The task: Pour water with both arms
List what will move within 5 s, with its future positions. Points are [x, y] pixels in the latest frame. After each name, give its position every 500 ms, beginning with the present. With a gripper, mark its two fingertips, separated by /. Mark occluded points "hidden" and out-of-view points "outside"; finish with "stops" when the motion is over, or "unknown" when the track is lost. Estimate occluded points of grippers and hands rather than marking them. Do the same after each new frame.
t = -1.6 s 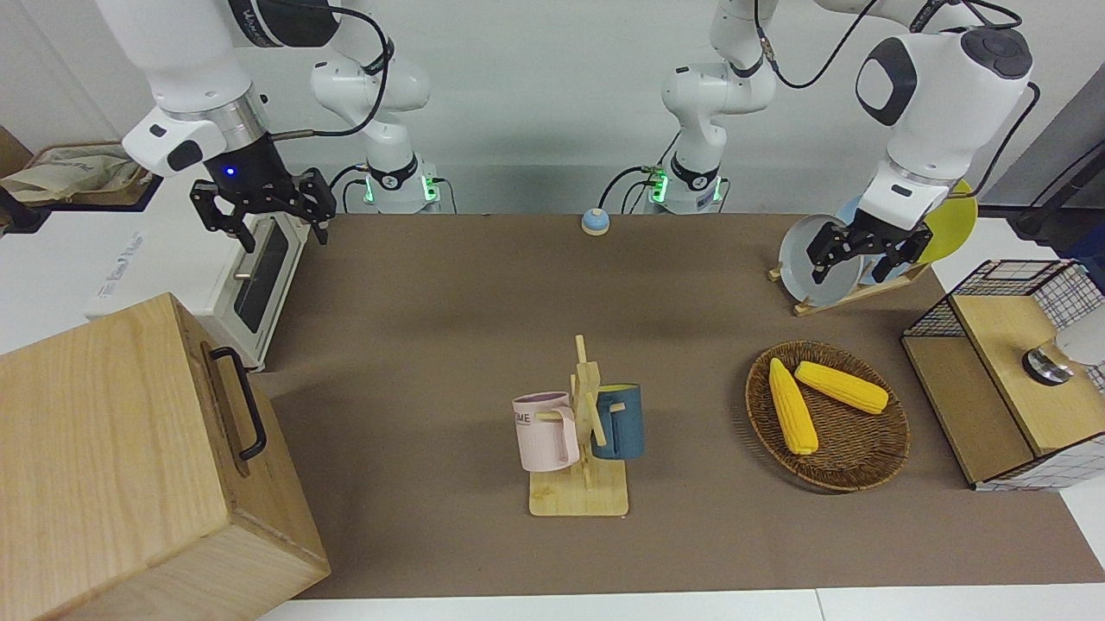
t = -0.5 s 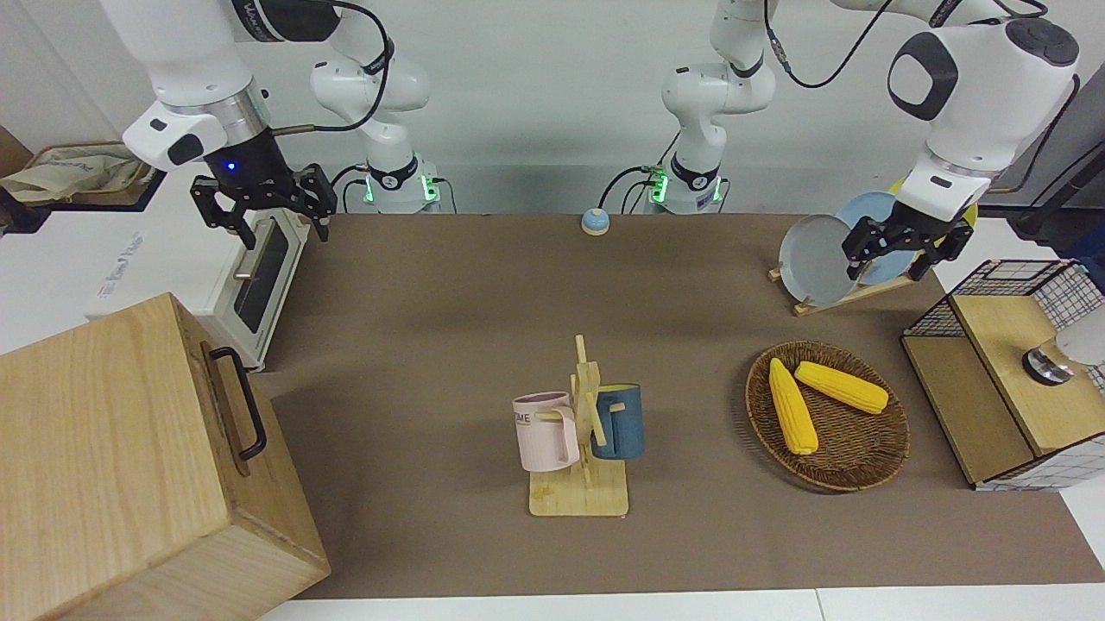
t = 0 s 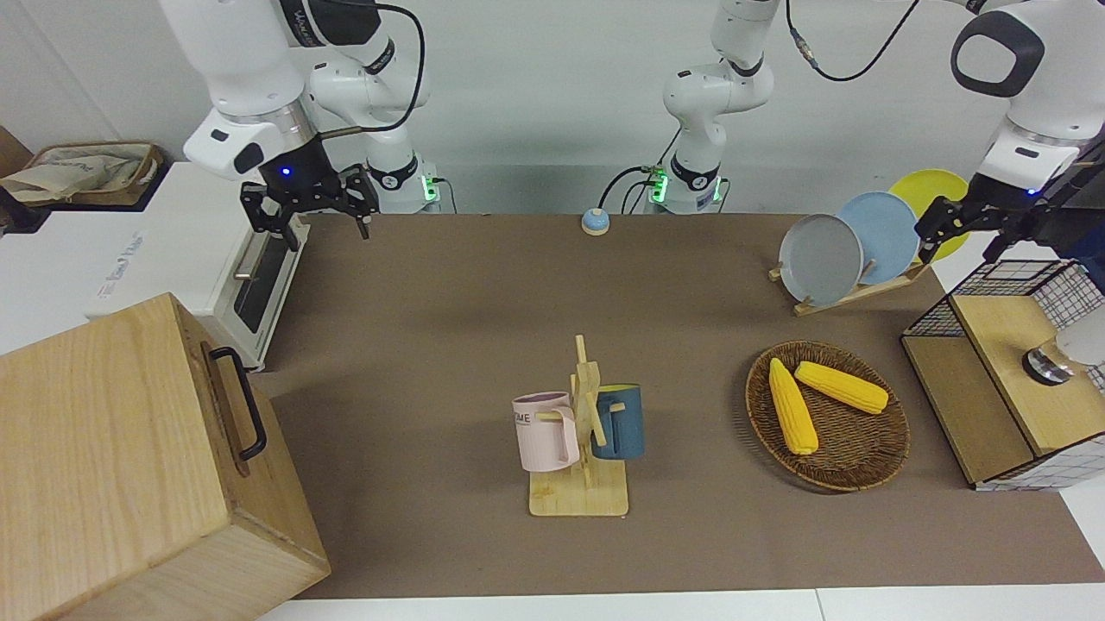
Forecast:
pink mug: [546, 431] [546, 431] [546, 431] [546, 431] [546, 431] [546, 432] [542, 432] [516, 427] [478, 421] [422, 406] [445, 355]
white bottle with silver cap: [1076, 345] [1076, 345] [1076, 345] [1076, 345] [1076, 345] [1077, 346] [1081, 348] [1083, 348] [1081, 340] [1066, 306] [1027, 275]
left gripper: [292, 247]/[366, 238] [374, 308]/[442, 292] [456, 369]/[518, 345] [473, 415]/[534, 387] [483, 435]/[533, 403] [503, 435]/[527, 408] [507, 430]/[518, 412] [481, 424]/[491, 406] [442, 418]/[452, 401] [385, 403]/[397, 386] [415, 350]/[429, 339]
right gripper: [925, 260]/[989, 260] [981, 267]/[1042, 268] [1036, 274]/[1095, 276] [1057, 307]/[1103, 302] [1060, 333]/[1103, 330] [1061, 345]/[1102, 345] [1071, 352]/[1102, 345] [1075, 354]/[1103, 345] [1073, 348]/[1102, 336] [1053, 319]/[1085, 303] [1006, 289]/[1040, 273]

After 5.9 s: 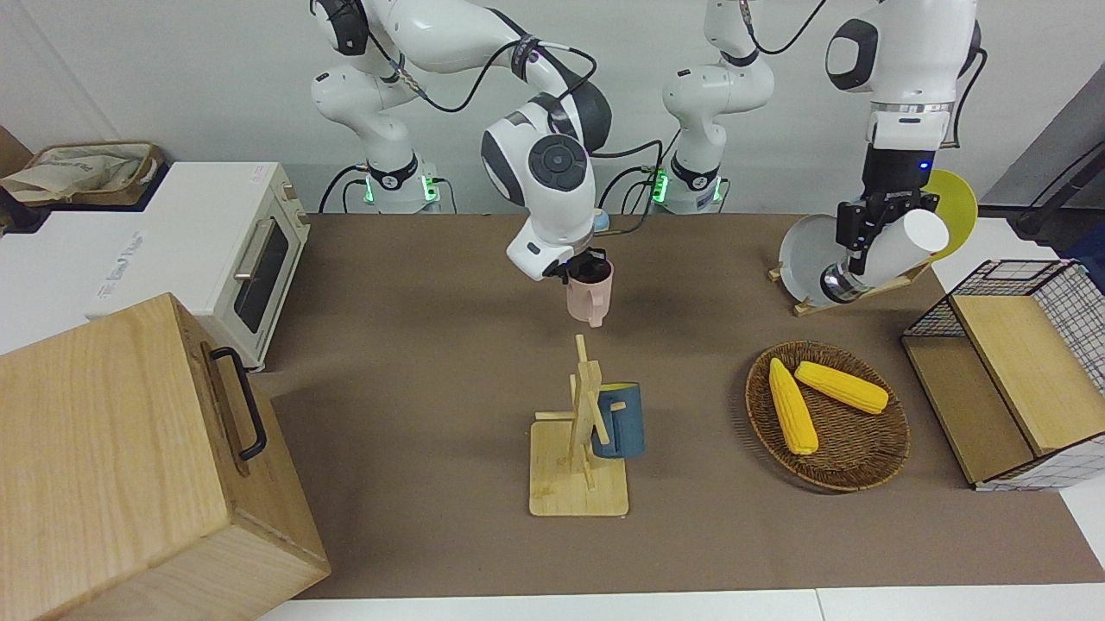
pink mug: [589, 293] [631, 306] [641, 310] stops
white bottle with silver cap: [887, 254] [825, 242] [794, 245] [786, 248] [743, 245] [694, 234] [666, 229] [656, 234] [648, 241] stops
left gripper: [580, 281]/[594, 274] [625, 294]/[639, 287] [632, 302]/[645, 295] [624, 302]/[651, 293] [556, 269]/[612, 274] [478, 268]/[537, 273] [405, 278]/[468, 280] [352, 288]/[418, 288] [309, 290]/[375, 287] [290, 290]/[358, 285] [282, 284]/[353, 279]
right gripper: [856, 271]/[901, 255] [797, 256]/[840, 243] [766, 261]/[809, 247] [759, 262]/[802, 250] [718, 253]/[762, 243] [671, 238]/[714, 232] [645, 231]/[686, 227] [634, 235]/[677, 232] [627, 242]/[671, 239] [627, 250]/[670, 247] [627, 252]/[671, 248]

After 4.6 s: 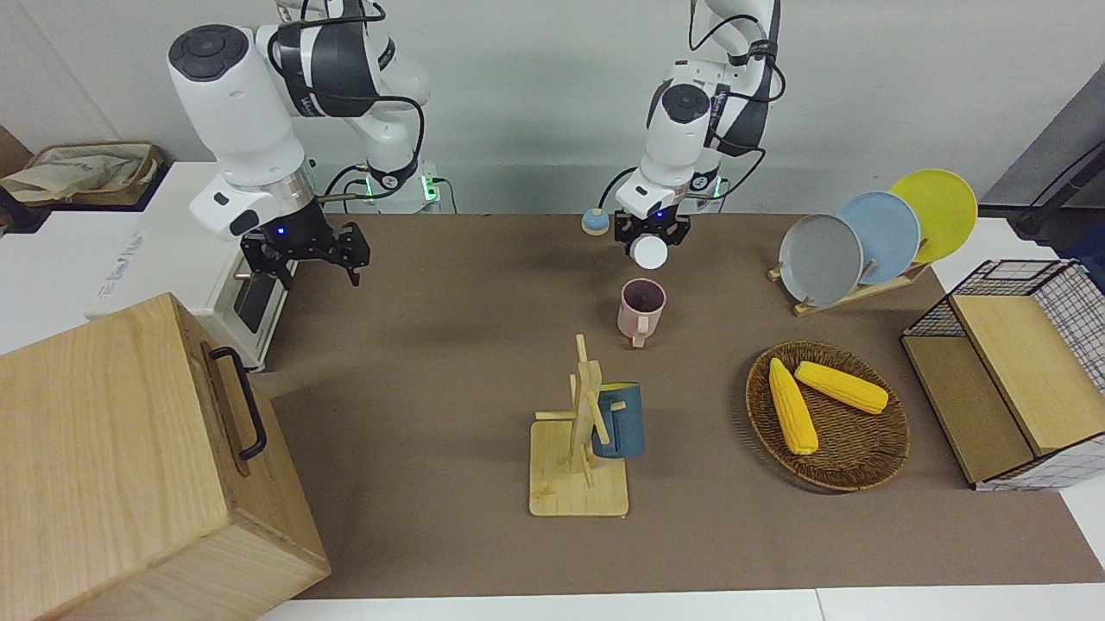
white bottle with silver cap: [647, 248] [648, 249] [649, 250] [649, 250] [649, 250] [649, 248] [649, 238] [648, 234] [687, 245] [752, 257] [868, 254]
left gripper: [287, 290]/[356, 285] [281, 282]/[352, 277] [276, 275]/[348, 270] stops
right gripper: [627, 252]/[670, 248] [628, 252]/[671, 248] [628, 252]/[672, 248] [628, 252]/[672, 248] [628, 252]/[672, 248] [628, 250]/[672, 247] [627, 240]/[672, 236] [627, 237]/[670, 232] [664, 249]/[706, 243] [726, 266]/[769, 255] [837, 269]/[883, 254]

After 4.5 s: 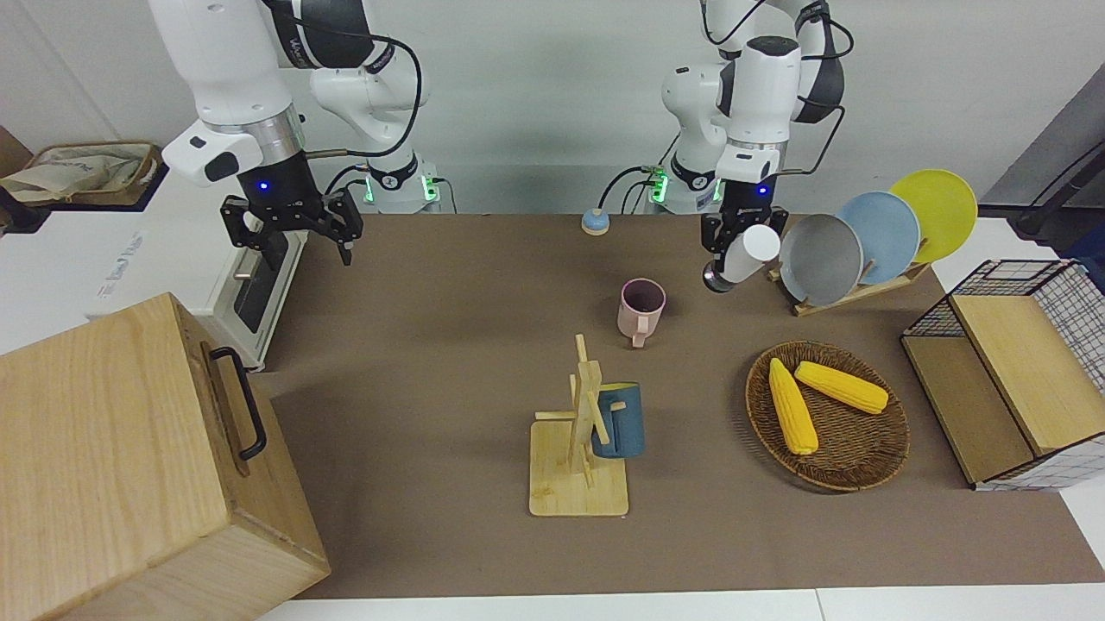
white bottle with silver cap: [744, 257] [860, 254] [976, 251] [1058, 252] [1079, 280] [1078, 300] [1075, 318] [1072, 335] stops
right gripper: [718, 266]/[761, 255] [829, 269]/[876, 254] [940, 272]/[990, 254] [1033, 271]/[1075, 252] [1065, 287]/[1099, 276] [1066, 305]/[1100, 295] [1062, 322]/[1098, 313] [1058, 337]/[1097, 328] [1053, 322]/[1101, 313] [1039, 303]/[1095, 293] [983, 263]/[1044, 258]

